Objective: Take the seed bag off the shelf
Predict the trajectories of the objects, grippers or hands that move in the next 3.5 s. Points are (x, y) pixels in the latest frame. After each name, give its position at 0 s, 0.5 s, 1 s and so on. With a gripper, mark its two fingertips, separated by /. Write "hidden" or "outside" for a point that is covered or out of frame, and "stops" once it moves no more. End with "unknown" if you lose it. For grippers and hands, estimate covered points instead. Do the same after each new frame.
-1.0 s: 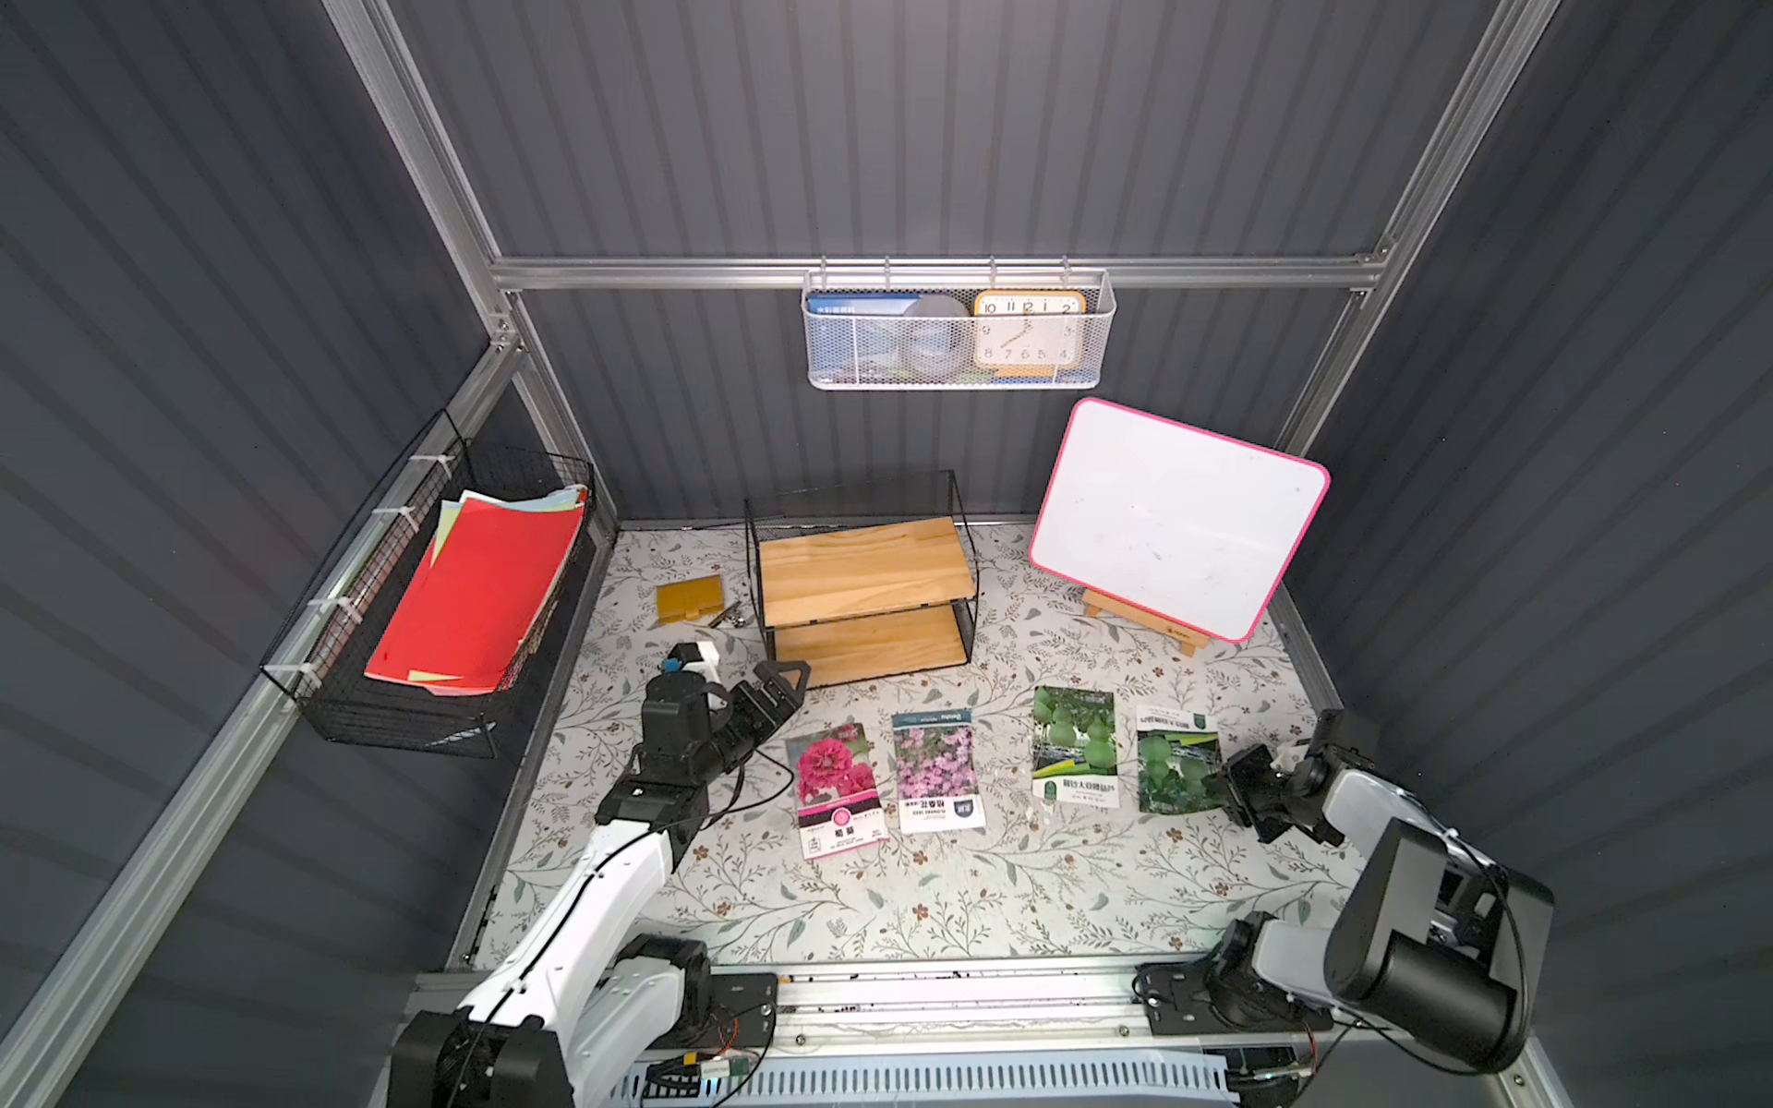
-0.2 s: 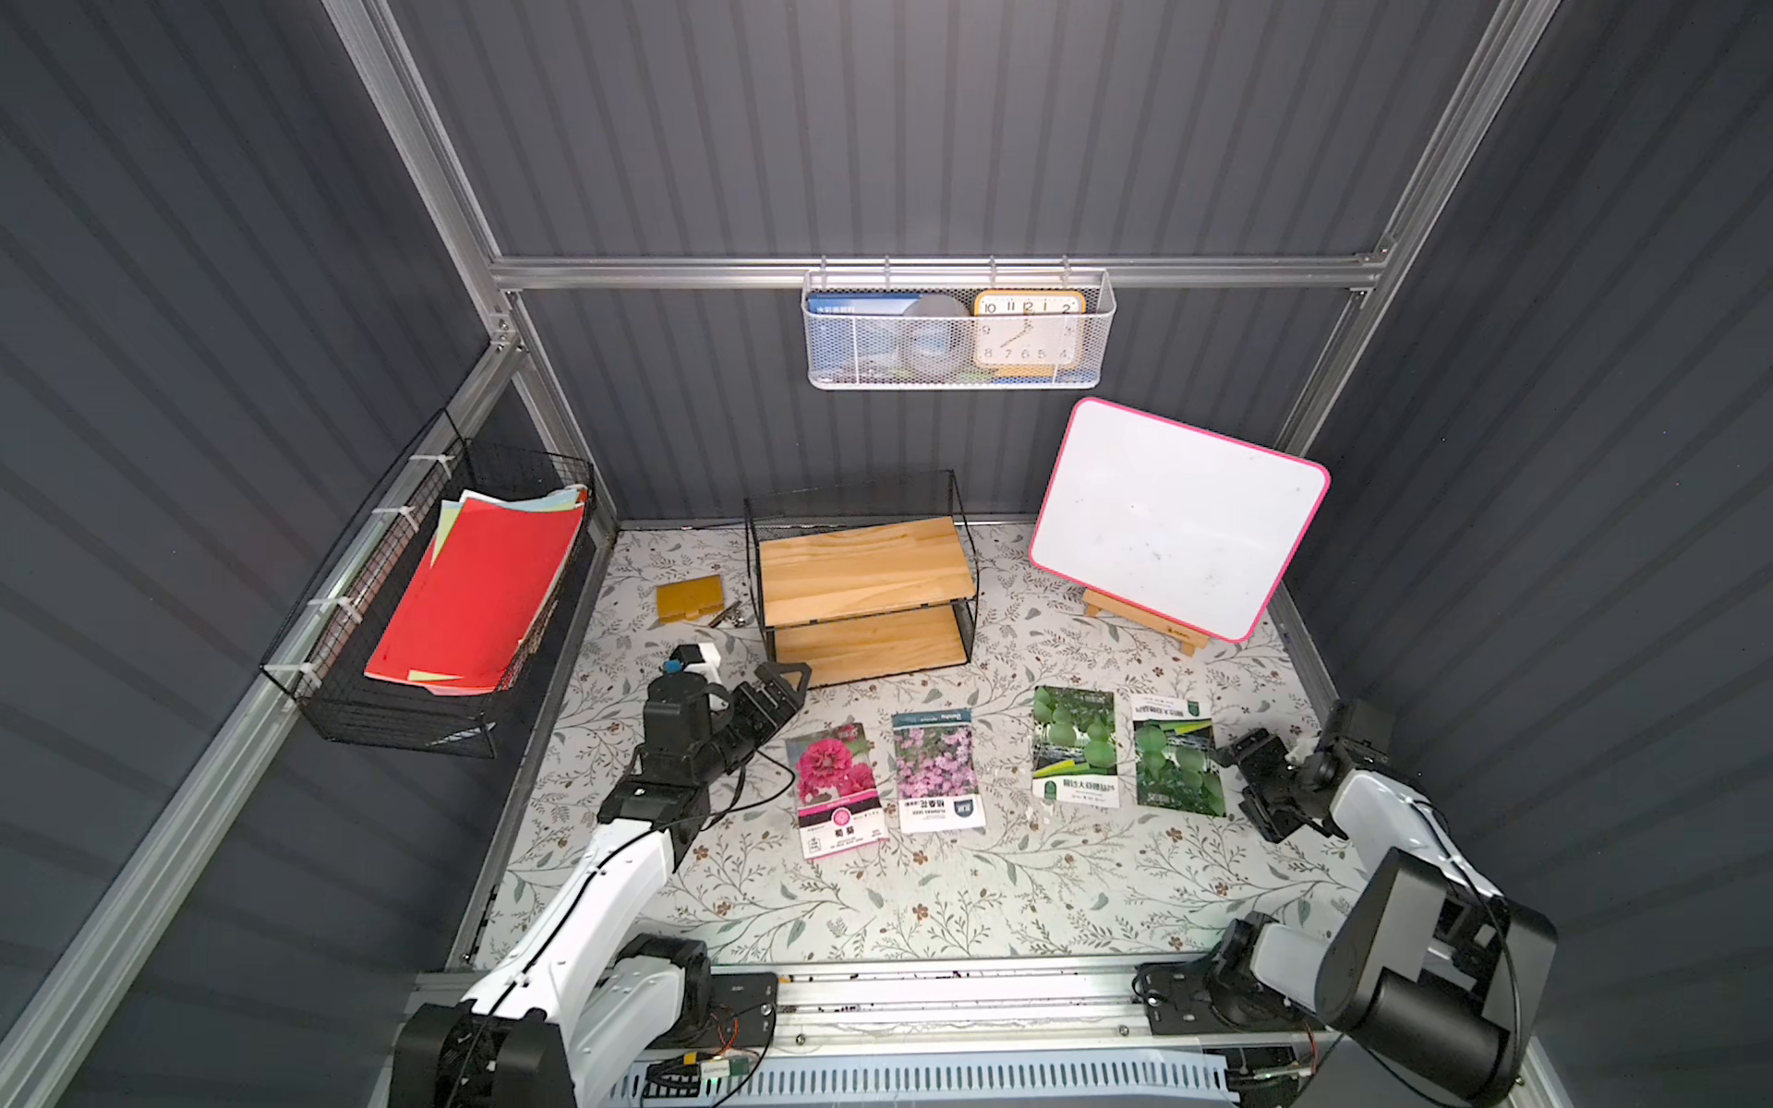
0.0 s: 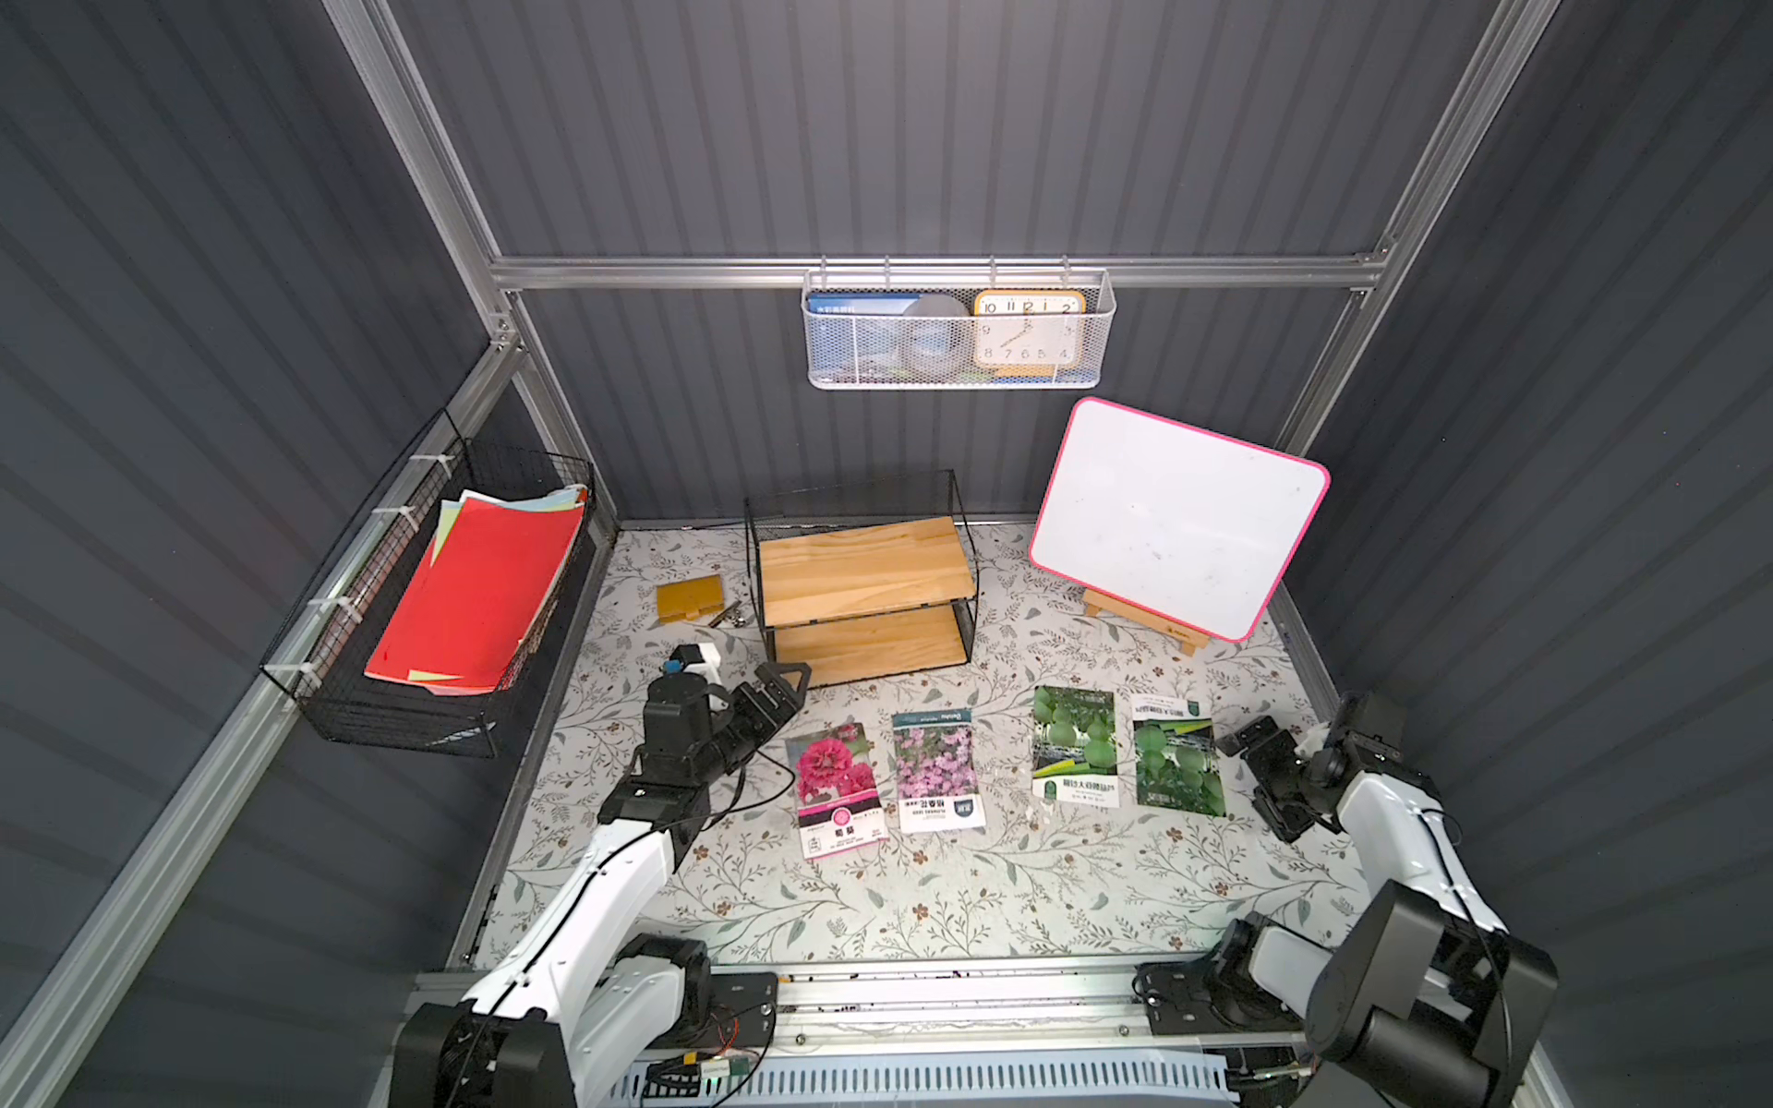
robot's left gripper: (768, 707)/(804, 669) (760, 678)/(798, 647) (646, 625)/(706, 585) (641, 644)/(707, 610) (633, 636)/(698, 608) (646, 614)/(712, 597) stops
robot's right gripper: (1219, 741)/(1257, 798) (1231, 697)/(1291, 744) (1213, 671)/(1287, 701) (1193, 668)/(1265, 692) (1189, 654)/(1260, 677) (1158, 663)/(1221, 679) (1145, 652)/(1208, 661) (1143, 652)/(1206, 660)

